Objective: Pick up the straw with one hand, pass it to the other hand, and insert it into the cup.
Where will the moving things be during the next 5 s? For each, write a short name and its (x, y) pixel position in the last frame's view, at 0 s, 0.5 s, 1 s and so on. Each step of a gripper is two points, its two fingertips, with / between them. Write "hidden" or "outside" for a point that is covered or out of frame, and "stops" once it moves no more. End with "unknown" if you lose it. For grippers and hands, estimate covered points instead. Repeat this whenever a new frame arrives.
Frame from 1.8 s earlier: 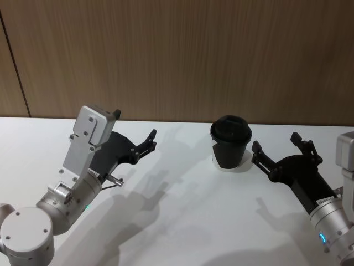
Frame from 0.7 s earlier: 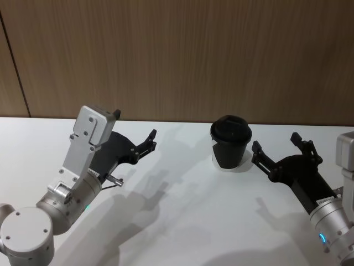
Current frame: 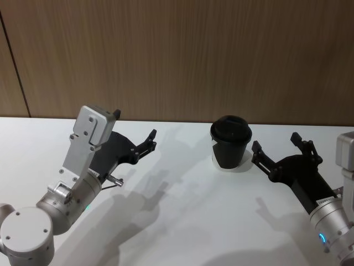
right gripper: (256, 142)/(295, 134) (256, 142)/(295, 134) (256, 142)/(295, 134) (257, 147)/(296, 137) (267, 154)/(306, 146) (280, 162)/(319, 156) (289, 171)/(328, 165) (295, 181)/(334, 174) (298, 187)/(337, 180) (298, 193)/(337, 186) (297, 197)/(335, 190)

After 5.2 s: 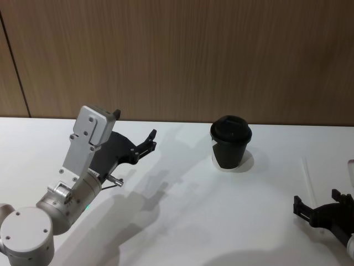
white straw: (312, 193) (312, 193) (312, 193) (312, 193) (312, 193) (312, 193) (312, 193) (312, 193) (311, 192) (310, 191) (313, 183)
right gripper: (296, 197)/(335, 191) (298, 197)/(335, 192) (299, 195)/(336, 193) (296, 197)/(334, 195) (297, 198)/(335, 197) (298, 201)/(336, 200) (300, 203)/(334, 202) (303, 203)/(331, 203) (309, 204)/(326, 204) (316, 205)/(320, 205) (318, 197)/(322, 197)

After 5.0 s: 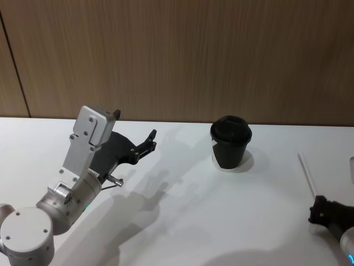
white straw: (313, 183) (315, 155) (309, 119) (300, 89) (286, 76) (269, 73) (254, 72) (247, 75) (241, 78) (238, 79) (238, 79)
left gripper: (118, 111)/(155, 131) (118, 111)/(155, 131) (118, 111)/(155, 131) (118, 111)/(155, 131) (118, 111)/(155, 131) (118, 111)/(155, 131) (121, 109)/(158, 130) (137, 102)/(172, 123) (153, 95)/(186, 117) (171, 85)/(201, 110) (192, 73)/(218, 102)
right gripper: (318, 197)/(322, 197) (319, 170)/(324, 170) (316, 141)/(320, 140) (309, 119)/(314, 116) (297, 113)/(303, 109) (284, 115)/(290, 110) (272, 117)/(278, 112) (268, 122)/(274, 117) (263, 127)/(269, 121) stops

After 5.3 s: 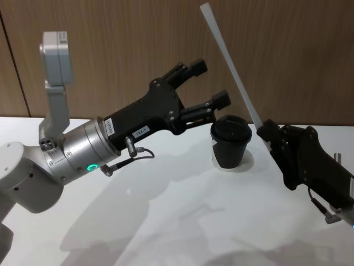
white straw: (238, 79) (238, 79) (238, 79) (238, 79) (238, 79) (238, 79) (237, 80) (235, 82) (235, 82) (232, 83) (222, 80)
left gripper: (204, 65)/(227, 98) (211, 65)/(230, 102) (215, 55)/(235, 89) (219, 44)/(240, 76) (229, 49)/(247, 81) (236, 56)/(249, 78) (239, 64)/(245, 74) (239, 69)/(242, 74) (238, 69)/(242, 74) (236, 70)/(239, 75) (226, 70)/(229, 74)
right gripper: (261, 129)/(267, 123) (261, 129)/(267, 123) (261, 129)/(267, 123) (261, 129)/(267, 123) (261, 129)/(267, 123) (261, 129)/(267, 123) (261, 129)/(267, 123) (261, 129)/(267, 123) (257, 133)/(265, 117) (253, 141)/(265, 109) (252, 146)/(267, 106)

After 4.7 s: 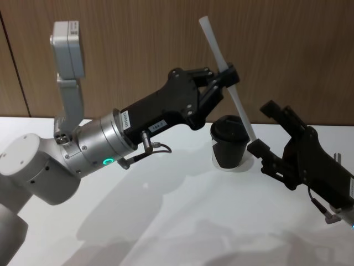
white straw: (230, 84) (216, 78) (198, 68) (190, 64) (196, 66) (201, 64) (209, 68) (217, 76) (222, 84) (223, 88) (225, 91)
left gripper: (233, 71)/(237, 76) (221, 69)/(223, 73) (202, 61)/(206, 64) (195, 57)/(197, 60) (199, 58)/(202, 62) (204, 56)/(207, 59) (212, 60)/(215, 63) (220, 67)/(222, 70) (224, 75)/(227, 78) (226, 78)/(228, 81) (227, 81)/(230, 84)

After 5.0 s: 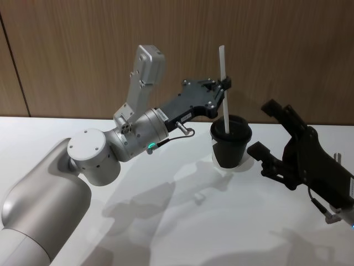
white straw: (225, 91) (222, 96) (221, 125) stops
left gripper: (227, 81)/(230, 84) (225, 86)/(227, 89) (219, 83)/(232, 93) (213, 80)/(236, 97) (211, 81)/(239, 101) (211, 83)/(239, 104) (212, 85)/(240, 108) (206, 90)/(234, 112) (200, 94)/(228, 117) (201, 97)/(230, 121) (205, 101)/(234, 126)
right gripper: (252, 147)/(267, 105) (252, 147)/(267, 105) (252, 147)/(267, 105) (252, 147)/(267, 105) (251, 143)/(268, 102) (249, 134)/(269, 96) (247, 126)/(270, 91) (247, 111)/(273, 81) (247, 96)/(276, 72) (240, 100)/(272, 77) (235, 104)/(267, 81)

